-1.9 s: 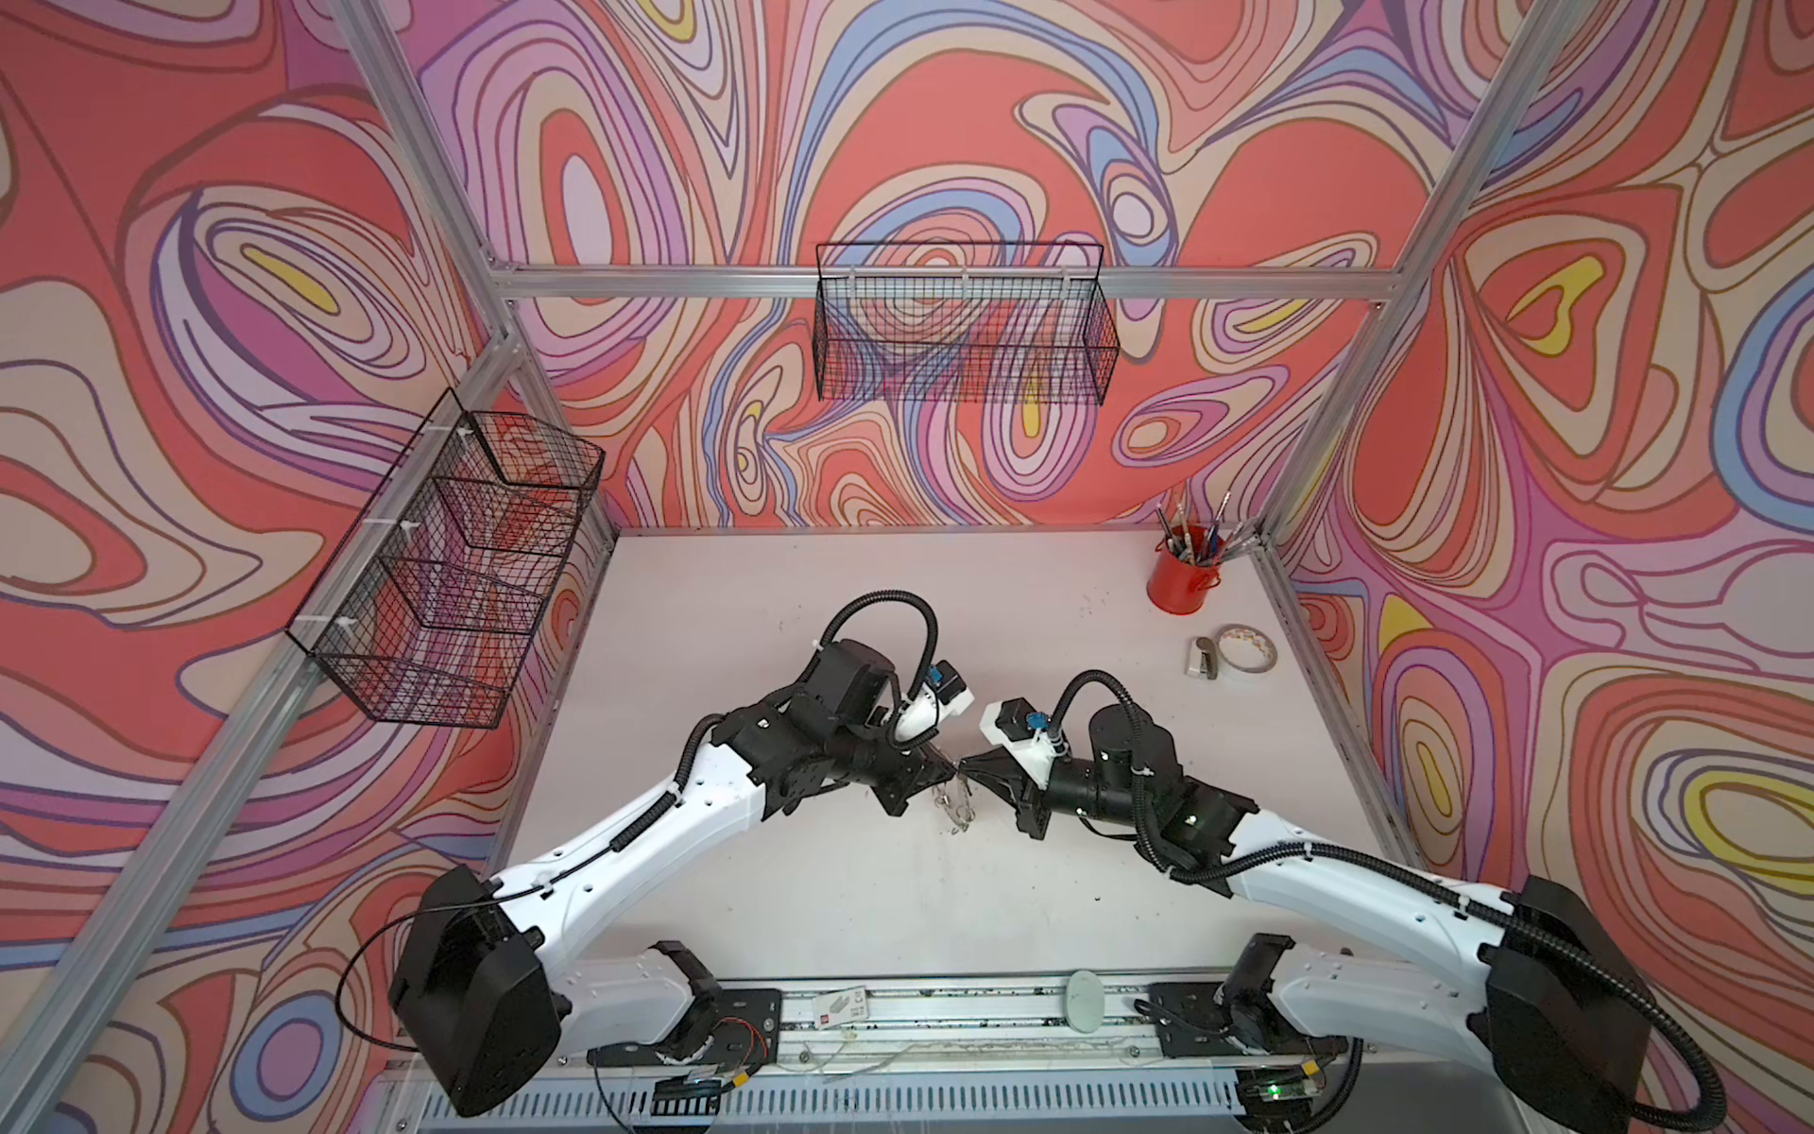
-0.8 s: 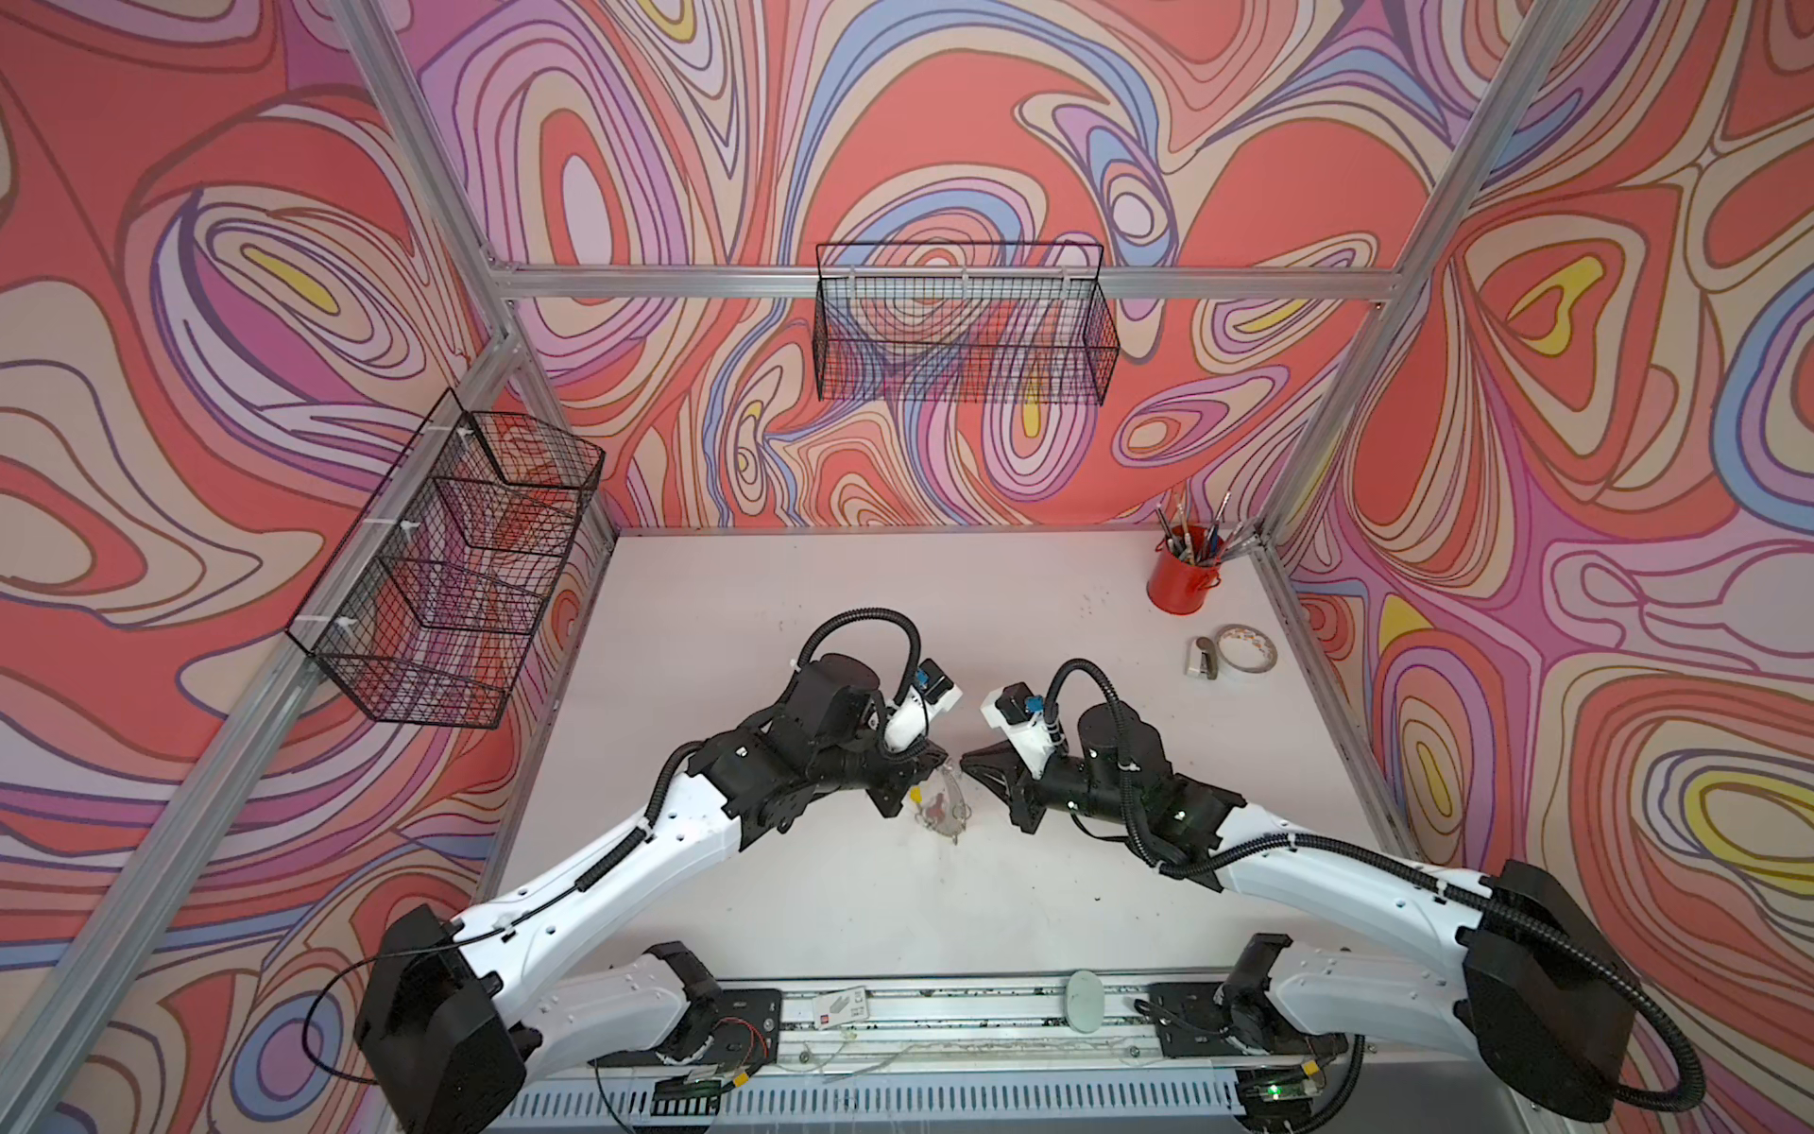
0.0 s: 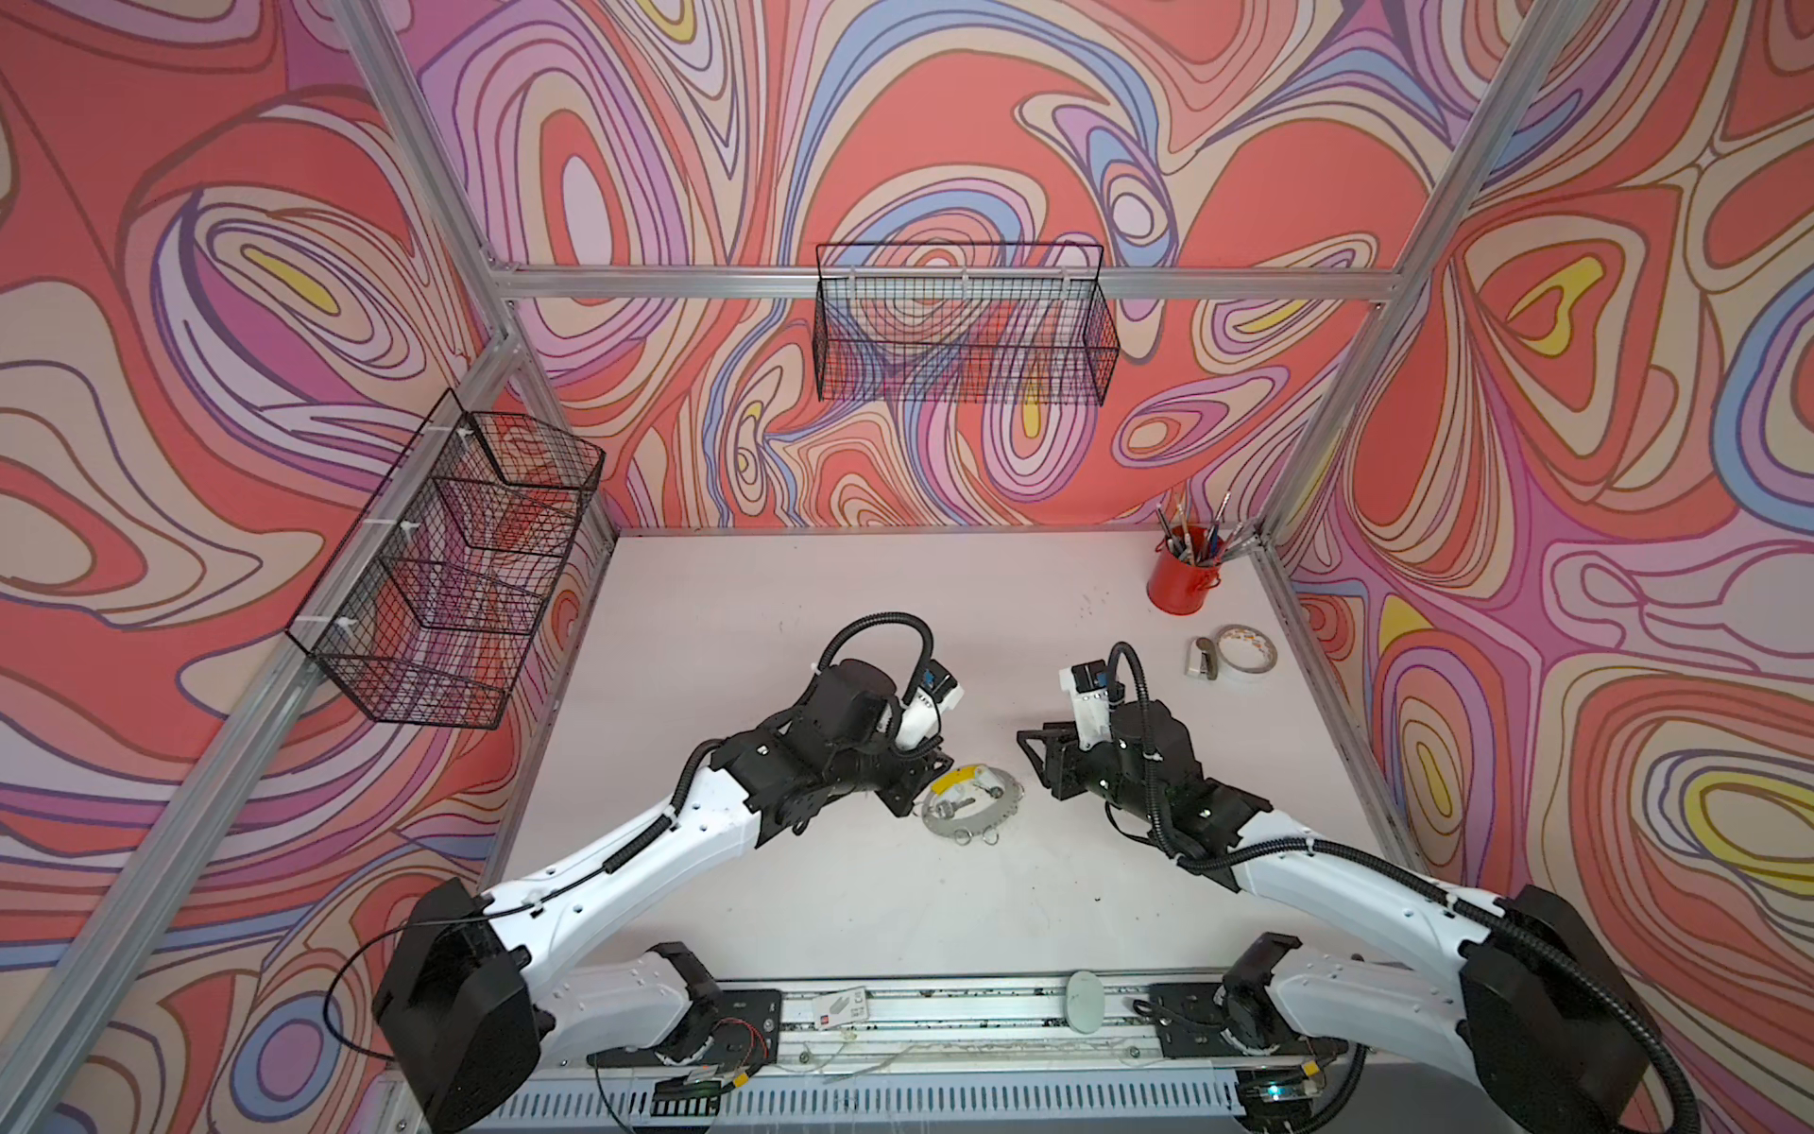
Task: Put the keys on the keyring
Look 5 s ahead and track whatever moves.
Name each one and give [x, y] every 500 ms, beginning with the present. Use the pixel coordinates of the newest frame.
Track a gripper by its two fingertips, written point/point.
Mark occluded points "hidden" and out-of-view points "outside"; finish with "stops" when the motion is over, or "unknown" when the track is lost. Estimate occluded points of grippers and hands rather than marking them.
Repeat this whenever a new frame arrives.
left gripper: [952, 760]/[941, 774] [954, 765]/[943, 779] [955, 768]/[944, 782] [953, 769]/[944, 783] [957, 789]/[946, 801] [953, 797]/[942, 810] [951, 788]/[942, 801] [951, 777]/[942, 789] [953, 771]/[944, 782] stops
right gripper: [1020, 731]/[1017, 743] [1020, 753]/[1016, 766] [1020, 771]/[1015, 784] [1017, 766]/[1012, 777] [1001, 753]/[998, 763] [995, 742]/[992, 750] stops

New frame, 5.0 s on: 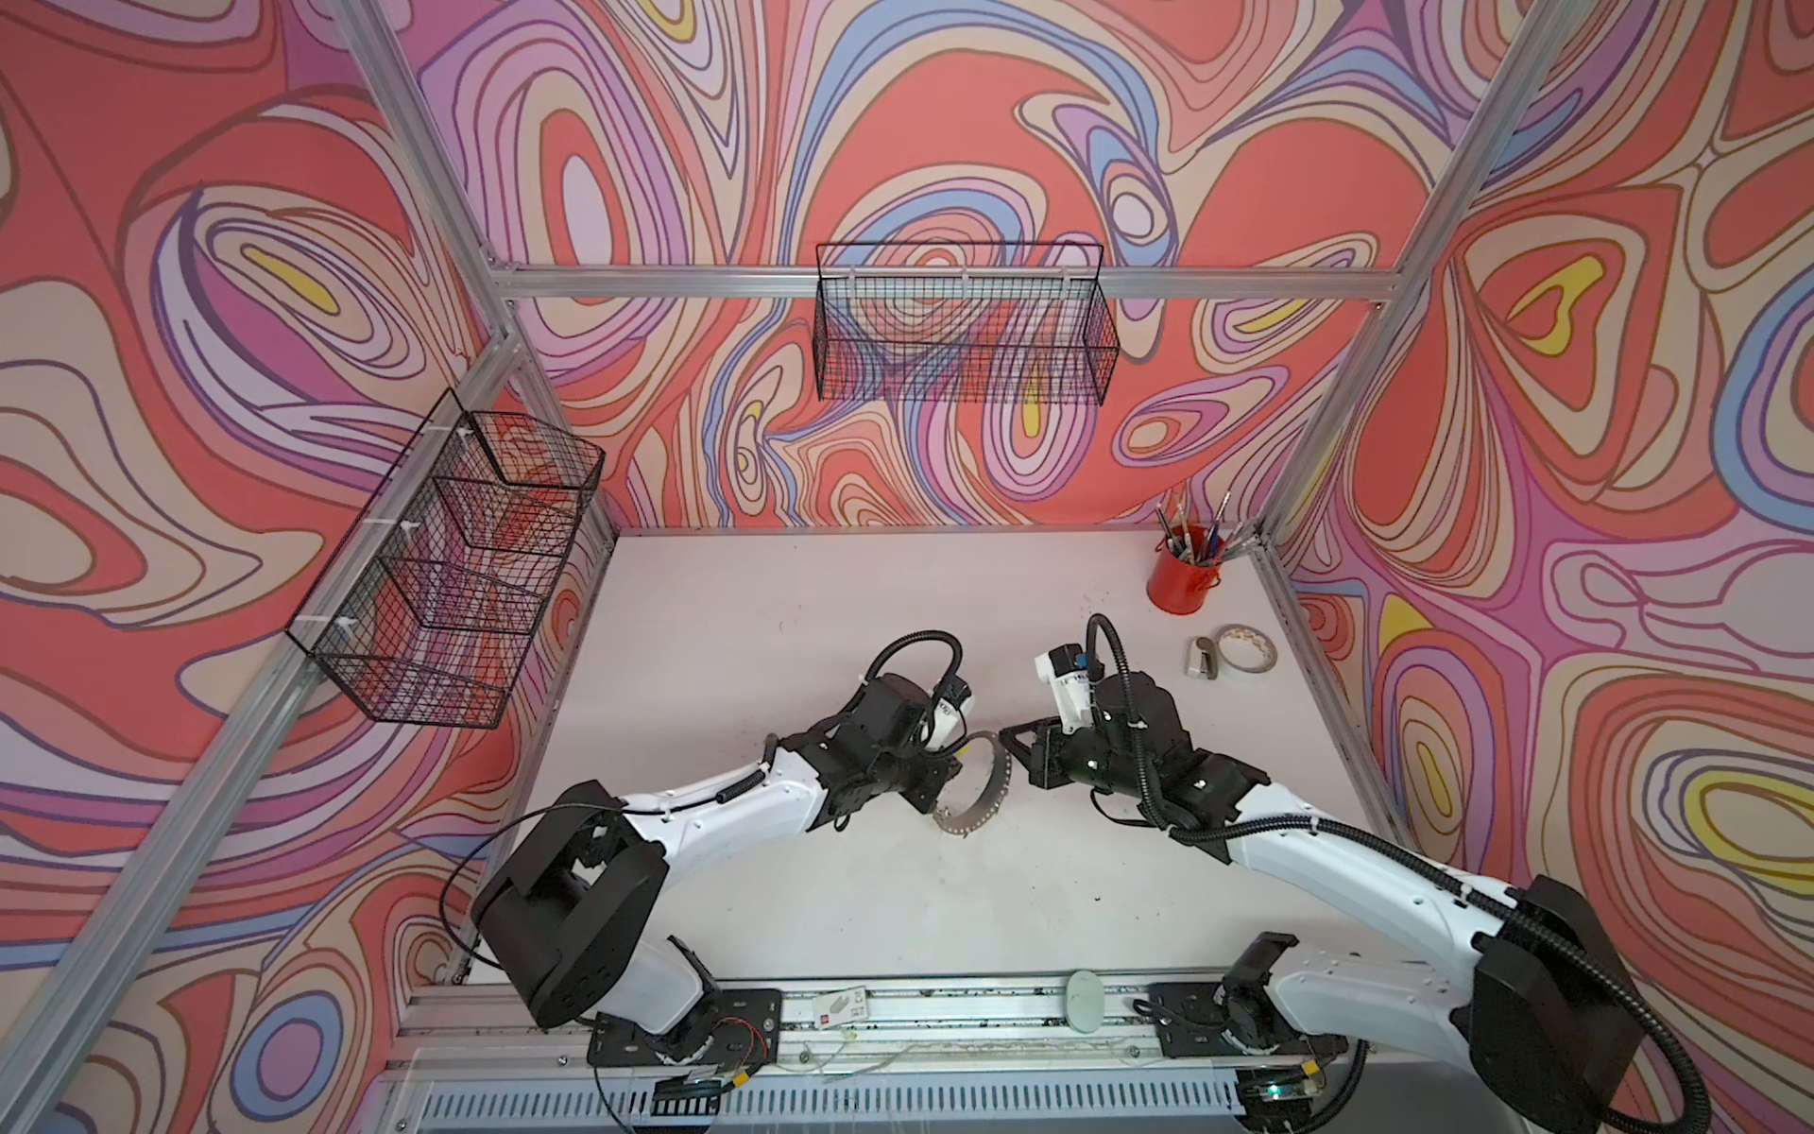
left gripper: [961, 763]/[952, 774] [975, 765]/[969, 777] [977, 754]/[973, 764] [980, 746]/[978, 755] [989, 748]/[988, 757] [992, 748]/[989, 757] [992, 748]/[989, 757] [992, 748]/[989, 757] [992, 748]/[989, 757] [985, 752]/[982, 761] [977, 756]/[974, 765]
right gripper: [1001, 729]/[998, 737] [1006, 689]/[1003, 700] [1033, 697]/[1022, 708] [1050, 701]/[1034, 714] [1024, 699]/[1014, 717] [1017, 699]/[1006, 719] [1021, 695]/[1006, 714] [1015, 692]/[1001, 712] [1006, 695]/[998, 714] [1005, 702]/[999, 718] [1004, 710]/[1000, 722]

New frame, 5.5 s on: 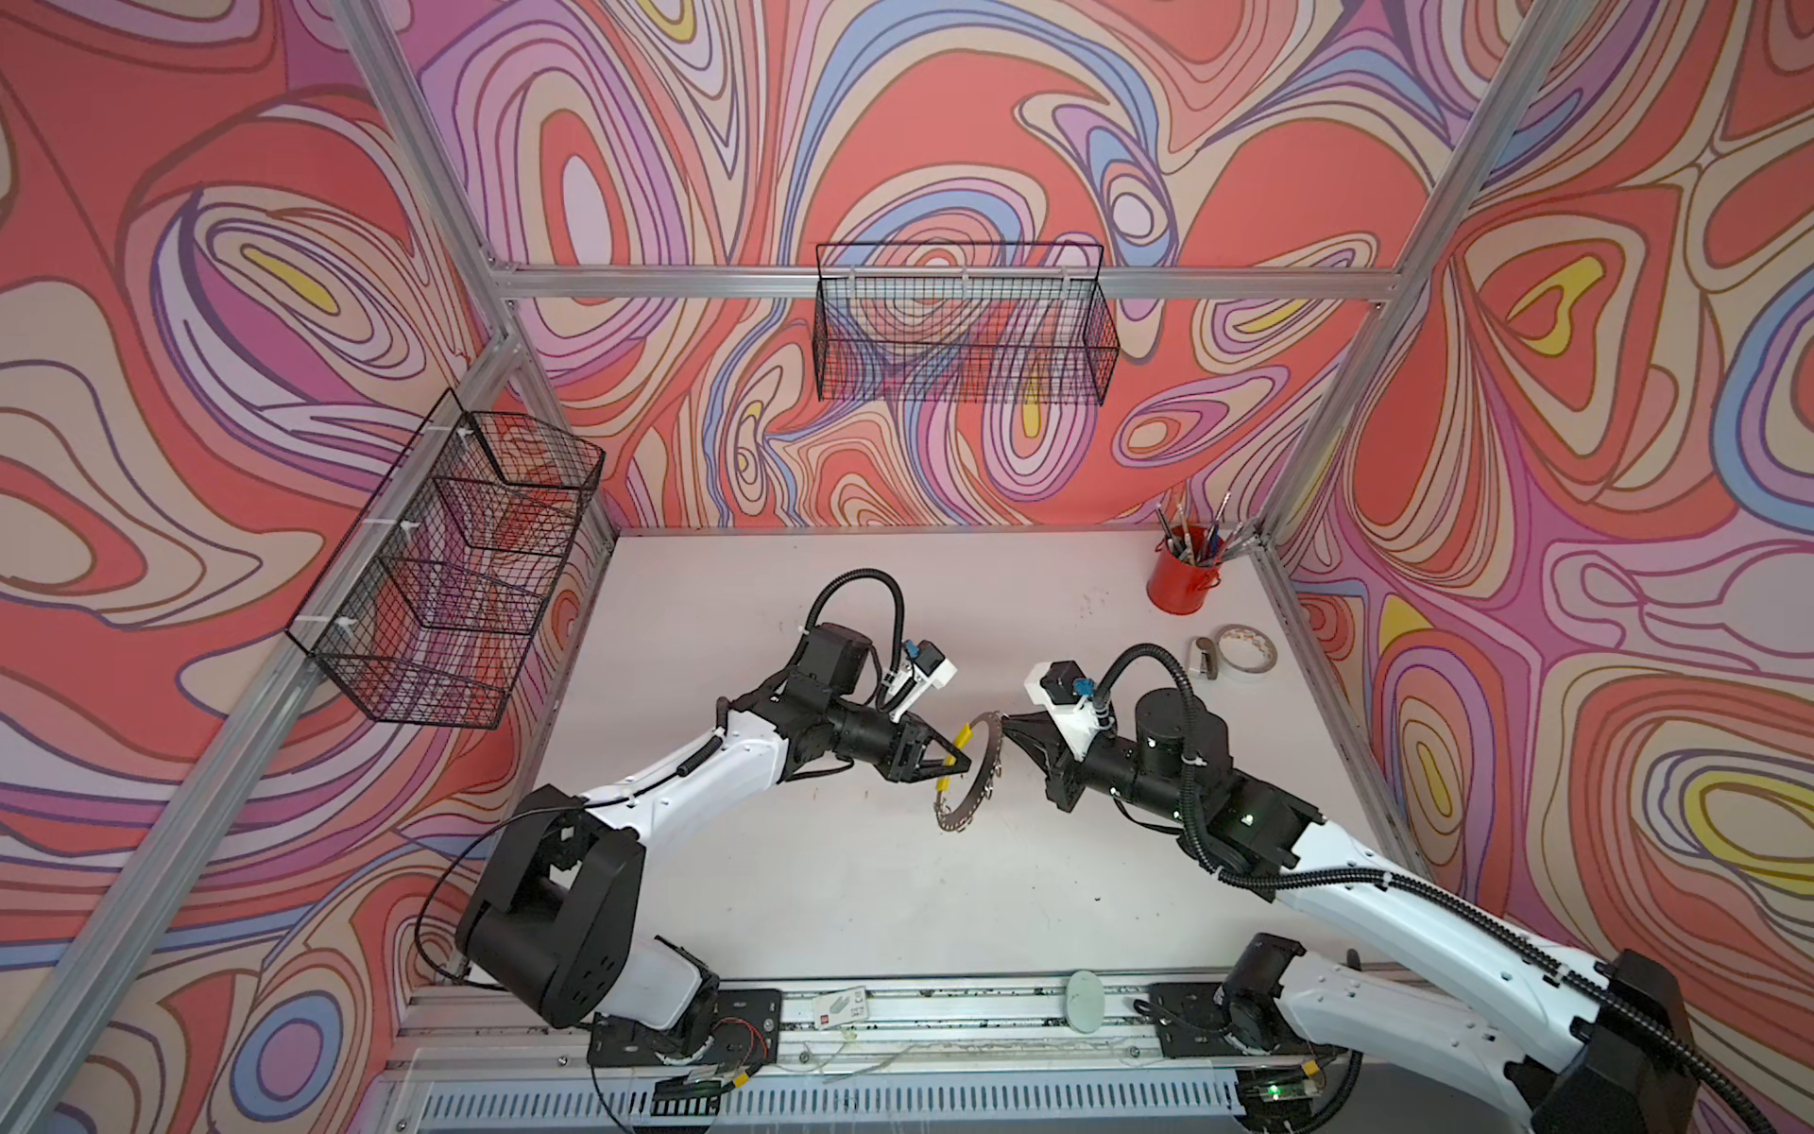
metal keyring with yellow sleeve and keys: [969, 771] [972, 768] [974, 765] [969, 771] [964, 778] [975, 767] [980, 759] [974, 754] [970, 734] [971, 713] [978, 715]
left gripper: [969, 760]/[966, 768] [966, 763]/[961, 774] [963, 725]/[964, 747] [967, 706]/[971, 734] [982, 716]/[981, 736] [992, 723]/[987, 733] [989, 721]/[986, 729] [980, 709]/[977, 718] [975, 691]/[972, 699] stops
right gripper: [1003, 717]/[1001, 726] [992, 720]/[989, 729] [988, 729]/[986, 737] [986, 734]/[984, 743] [986, 734]/[984, 743] [987, 733]/[985, 742] [995, 723]/[987, 739] [1017, 689]/[999, 712] [1027, 654]/[1009, 672] [1005, 655]/[996, 671] [993, 663]/[987, 678]

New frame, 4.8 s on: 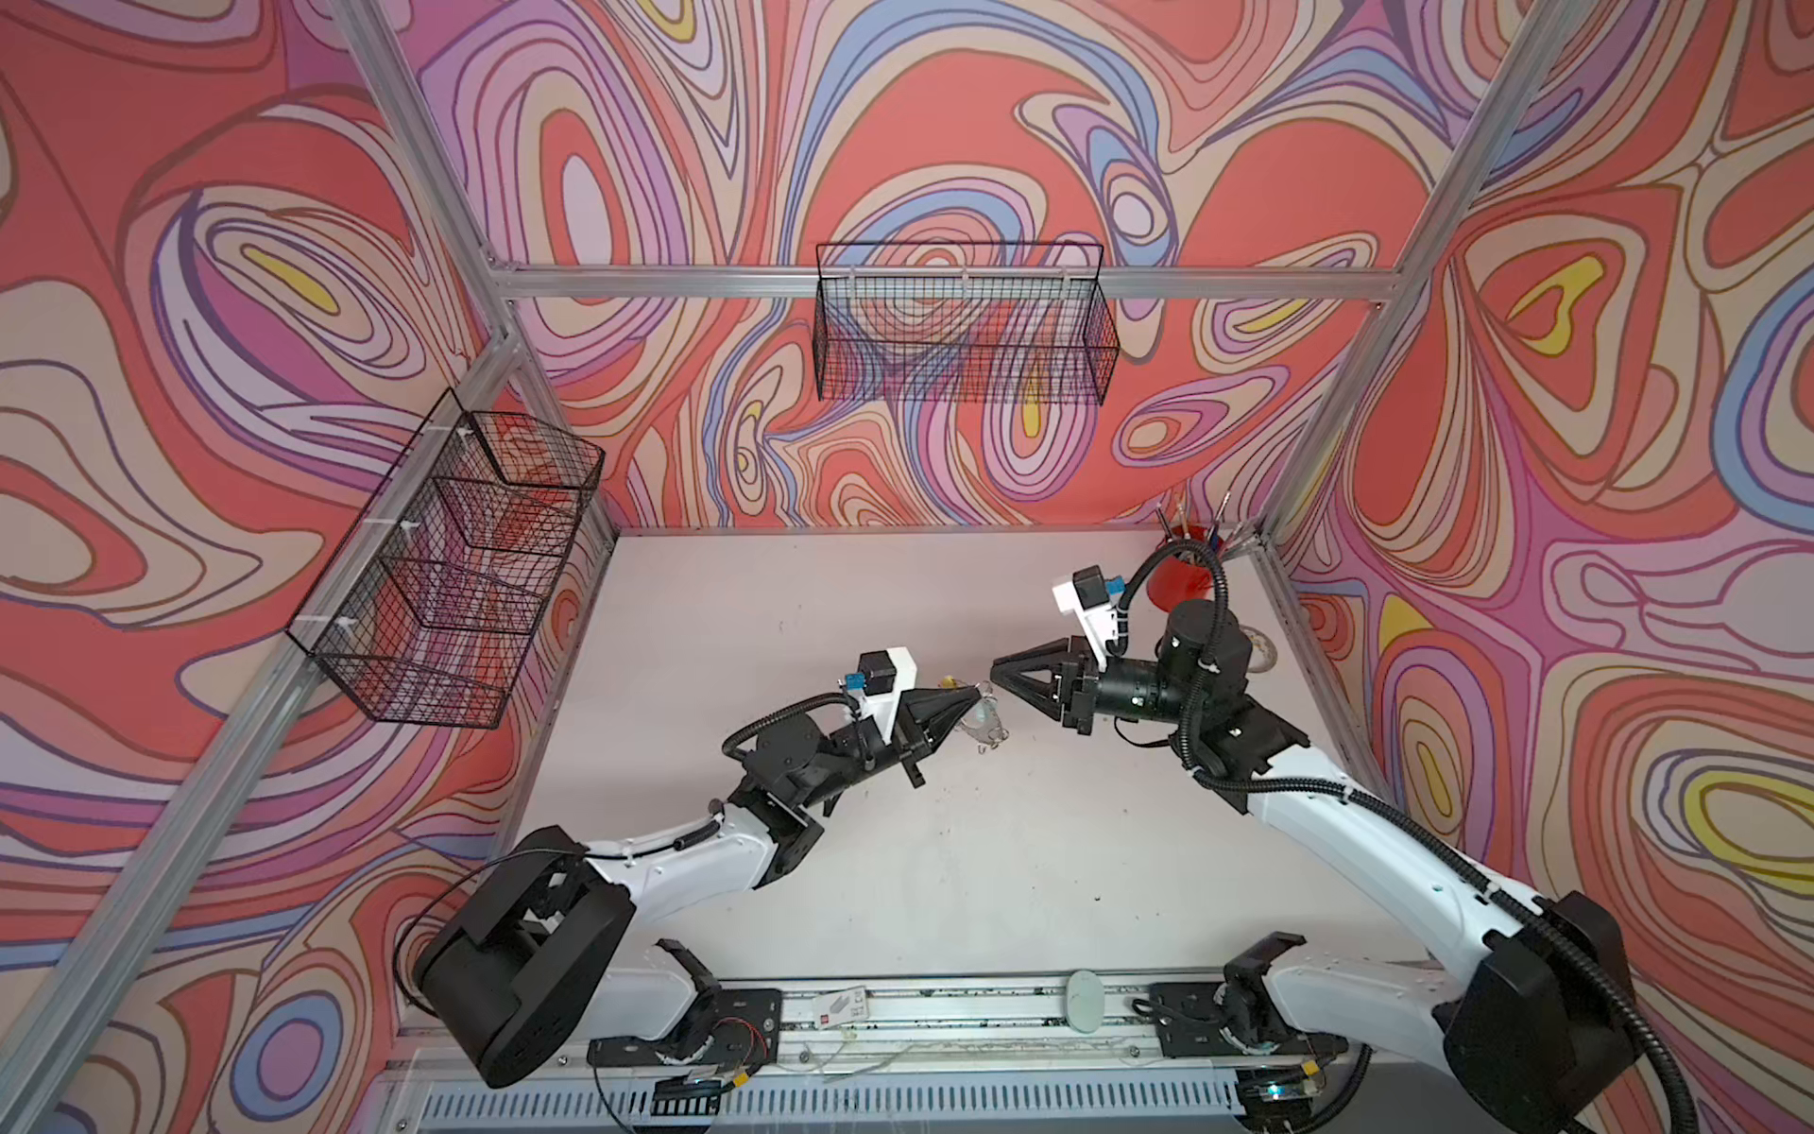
left gripper: [981, 689]/[978, 697] [978, 686]/[978, 695] [981, 685]/[978, 693] [981, 687]/[978, 695] [963, 685]/[970, 703] [942, 678]/[961, 709] [951, 678]/[965, 709] [971, 695]/[975, 710] [964, 695]/[963, 704] [964, 682]/[961, 691] [973, 671]/[970, 680]
right gripper: [995, 661]/[989, 675] [990, 666]/[984, 682] [988, 673]/[984, 687] [988, 678]/[985, 689] [990, 683]/[988, 693] [990, 691]/[987, 699] [984, 703]/[981, 712] [986, 699]/[982, 710] [999, 678]/[988, 701] [1015, 655]/[994, 685] [1004, 659]/[988, 690]

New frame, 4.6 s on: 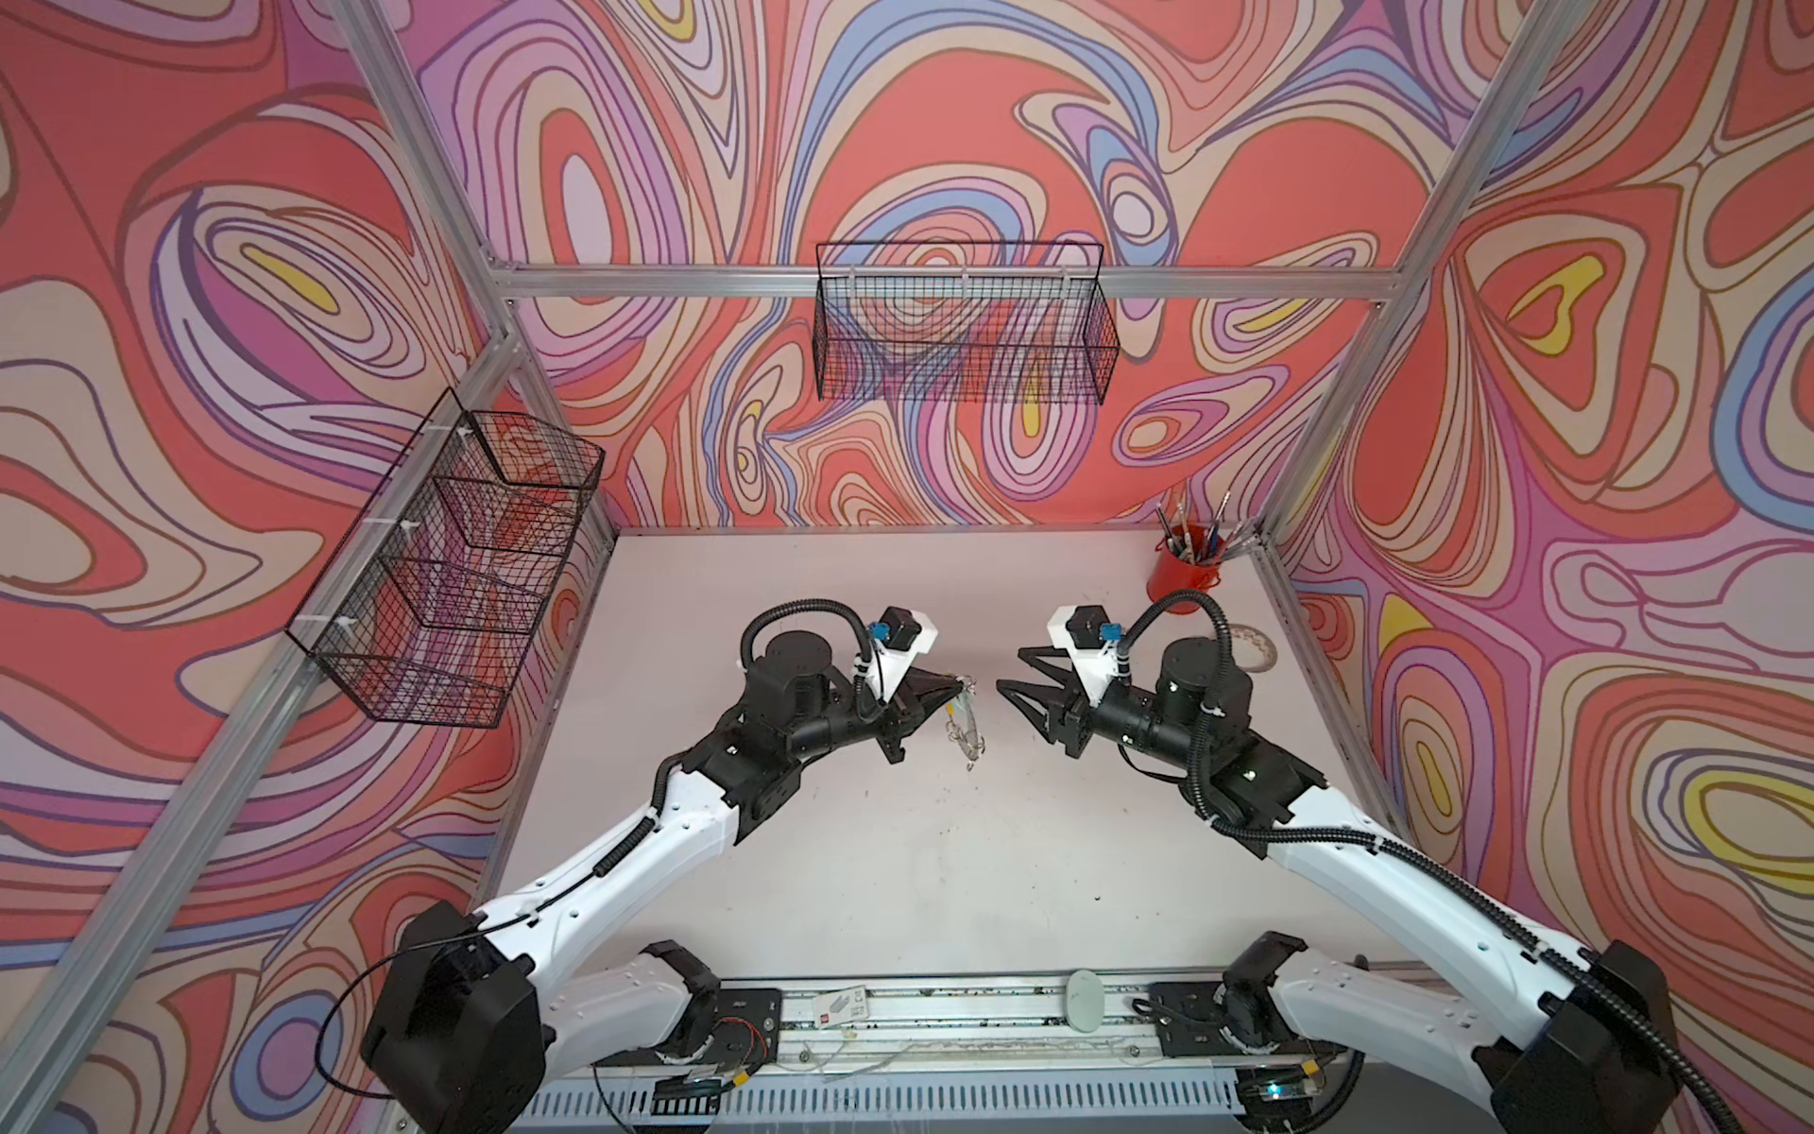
metal keyring with yellow sleeve and keys: [964, 723] [966, 712] [956, 680] [974, 696] [1007, 719] [966, 707] [978, 708] [993, 719] [1003, 711] [997, 703] [986, 707]
left gripper: [964, 680]/[961, 689] [974, 670]/[971, 678] [978, 664]/[975, 672] [980, 669]/[978, 677] [989, 672]/[986, 680] stops

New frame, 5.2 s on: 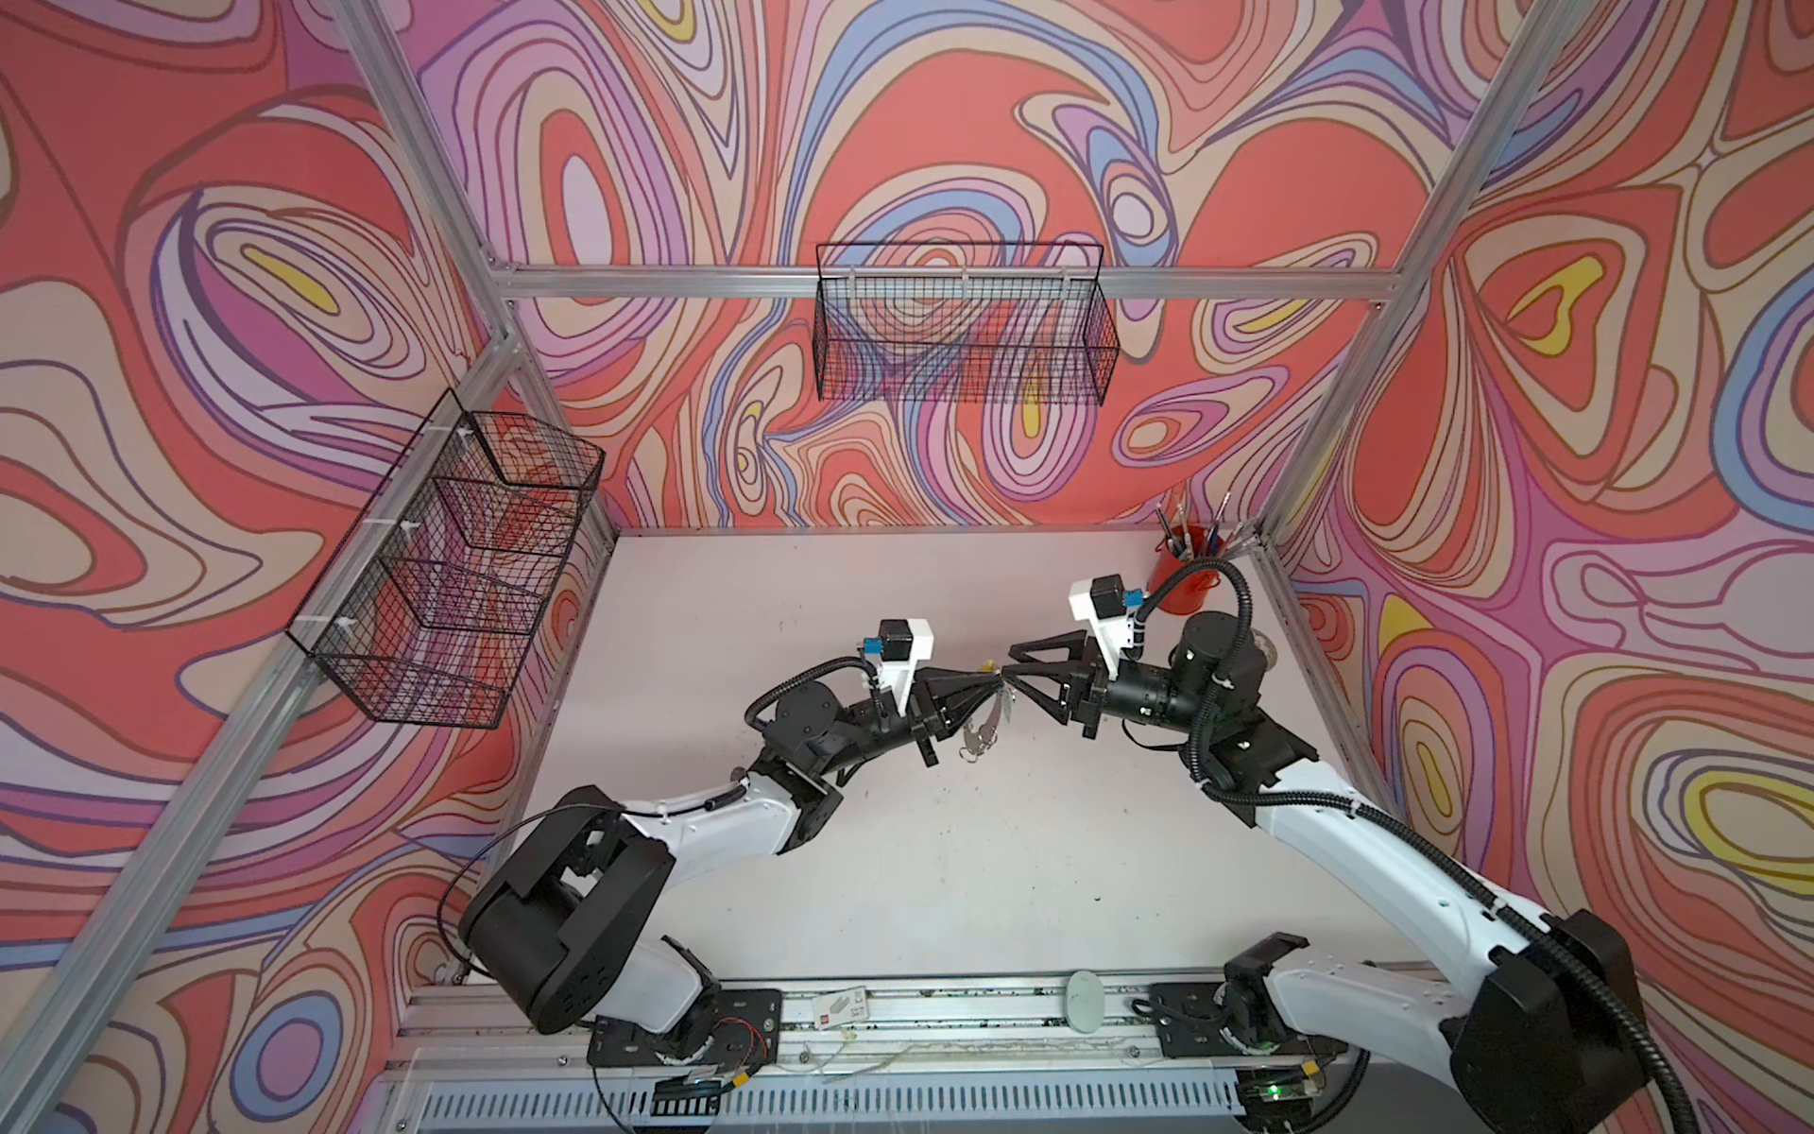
left gripper: [1003, 675]/[1001, 683] [1003, 672]/[1001, 681] [1001, 670]/[998, 678] [972, 667]/[984, 695] [974, 664]/[985, 696] [988, 668]/[994, 692] [996, 678]/[997, 692] [998, 678]/[995, 687] [969, 664]/[966, 673] [975, 659]/[972, 667] [984, 655]/[981, 663]

